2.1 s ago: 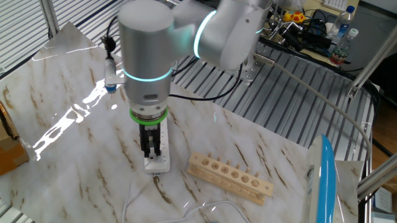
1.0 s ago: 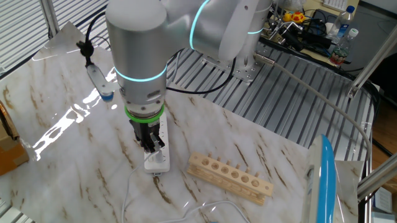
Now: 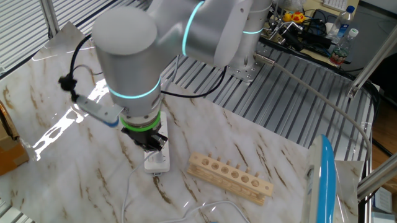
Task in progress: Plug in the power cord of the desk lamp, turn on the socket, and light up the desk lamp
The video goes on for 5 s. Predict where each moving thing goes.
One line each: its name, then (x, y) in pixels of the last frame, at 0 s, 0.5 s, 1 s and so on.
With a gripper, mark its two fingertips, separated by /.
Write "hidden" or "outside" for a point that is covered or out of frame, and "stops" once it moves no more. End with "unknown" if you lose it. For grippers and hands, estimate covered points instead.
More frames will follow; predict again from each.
gripper: (147, 149)/(147, 149) (151, 148)/(145, 147) (152, 146)/(148, 144) (149, 145)/(149, 145) (149, 145)/(149, 145) (149, 145)/(149, 145) (149, 146)/(149, 146) (147, 149)/(147, 149) (144, 152)/(144, 152) (142, 154)/(145, 151) (141, 156)/(146, 152)

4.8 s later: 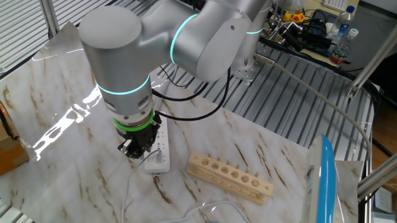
gripper: (141, 156)/(146, 151) (141, 157)/(146, 152) (141, 157)/(146, 154) (142, 154)/(145, 151) (147, 149)/(147, 149) (154, 139)/(154, 139) (170, 133)/(170, 133) (188, 138)/(188, 138) (187, 145)/(187, 145) (180, 151)/(180, 151) (172, 154)/(172, 154)

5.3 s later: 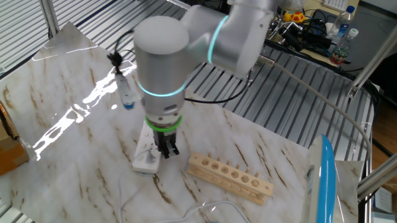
white power strip: (151, 142) (141, 141) stops
white lamp plug: (150, 157) (136, 155) stops
gripper: (165, 154)/(165, 154) (153, 151)/(153, 151) (152, 149)/(152, 149) (152, 144)/(152, 144) (150, 141)/(150, 141) (146, 138)/(146, 138) (137, 139)/(136, 139) (136, 143)/(123, 136) (134, 146)/(112, 135) (135, 144)/(112, 133) (132, 143)/(107, 133)

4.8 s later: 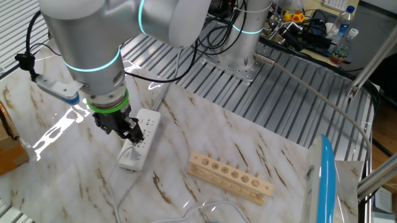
gripper: (134, 143)/(110, 132) (126, 142)/(102, 132) (125, 144)/(101, 135) (120, 147)/(102, 140) (120, 150)/(102, 142) (121, 150)/(103, 142) (120, 150)/(103, 142) (120, 150)/(103, 142) (122, 151)/(105, 143) stops

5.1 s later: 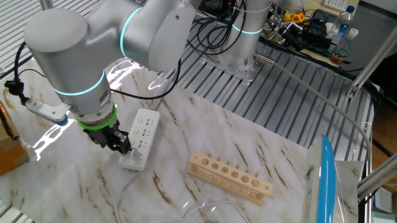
gripper: (124, 153)/(107, 146) (126, 152)/(109, 145) (126, 152)/(110, 146) (126, 153)/(110, 146) (129, 153)/(113, 146) (131, 153)/(115, 145) stops

